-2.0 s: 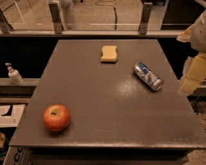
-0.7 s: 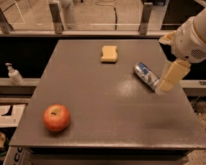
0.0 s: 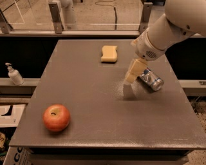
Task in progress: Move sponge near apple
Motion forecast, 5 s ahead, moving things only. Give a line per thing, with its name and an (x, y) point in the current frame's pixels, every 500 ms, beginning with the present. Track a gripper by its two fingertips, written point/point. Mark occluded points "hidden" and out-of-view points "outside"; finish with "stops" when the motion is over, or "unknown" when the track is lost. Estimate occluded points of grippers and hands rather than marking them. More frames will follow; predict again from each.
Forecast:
robot gripper with yellow fingers: (127, 83)/(131, 43) (127, 84)/(132, 44) (124, 80)/(131, 44) (119, 75)/(130, 43) (114, 72)/(127, 41) (109, 69)/(123, 39) (104, 65)/(119, 37) (103, 67)/(118, 42) (102, 68)/(111, 51) (104, 66)/(108, 56) (107, 64)/(110, 54)

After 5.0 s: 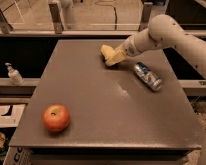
yellow sponge: (110, 54) (118, 45) (122, 41) (116, 47) (107, 55) (107, 58) (107, 65) (106, 78) (105, 92) (100, 100) (92, 108)
robot gripper with yellow fingers: (107, 64)/(110, 54) (116, 56)/(118, 46) (121, 54)/(123, 42) (115, 60)/(117, 46) (108, 70)/(109, 53) (108, 72)/(108, 55) (110, 79)/(108, 61) (112, 92)/(107, 72) (111, 105)/(105, 84) (107, 114)/(100, 92) (100, 122)/(92, 98)

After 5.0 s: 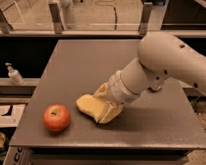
yellow sponge: (92, 108) (83, 111) (79, 115) (79, 115) (79, 115) (79, 114) (80, 115) stops
red apple: (56, 118) (55, 119) (51, 121) stops
robot gripper with yellow fingers: (100, 122)/(92, 98) (91, 126)/(84, 101) (87, 131)/(79, 104) (87, 131)/(79, 104) (87, 131)/(79, 103) (87, 131)/(78, 100) (89, 133)/(78, 94) (96, 138)/(80, 82) (99, 133)/(85, 76) (103, 129)/(90, 69) (110, 124)/(98, 62)

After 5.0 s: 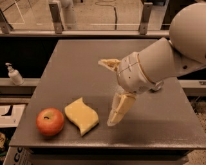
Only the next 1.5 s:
robot gripper with yellow fingers: (110, 124)/(98, 62) (122, 119)/(113, 57) (135, 113)/(127, 53) (143, 110)/(137, 52)

